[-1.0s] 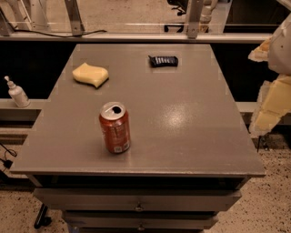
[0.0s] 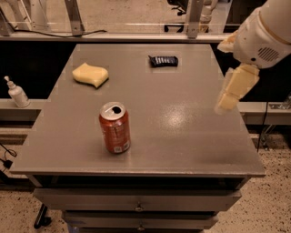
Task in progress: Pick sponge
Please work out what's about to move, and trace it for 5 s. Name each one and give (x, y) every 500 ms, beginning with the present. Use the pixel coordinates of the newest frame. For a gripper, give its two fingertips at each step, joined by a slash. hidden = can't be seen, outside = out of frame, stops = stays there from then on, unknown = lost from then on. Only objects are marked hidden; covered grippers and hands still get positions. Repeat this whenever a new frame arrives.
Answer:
yellow sponge: (90, 75) (90, 75) (90, 75) (90, 75) (90, 75) (90, 75) (90, 75) (90, 75) (90, 75) (92, 73) (96, 67)
robot gripper: (218, 112)/(219, 48) (196, 104)/(199, 44) (173, 95)/(179, 41) (150, 91)/(159, 40) (127, 94)/(139, 45) (106, 95)/(120, 49) (88, 94)/(104, 51) (86, 94)/(101, 54) (87, 95)/(101, 59) (89, 92)/(98, 64) (95, 83)/(101, 60)

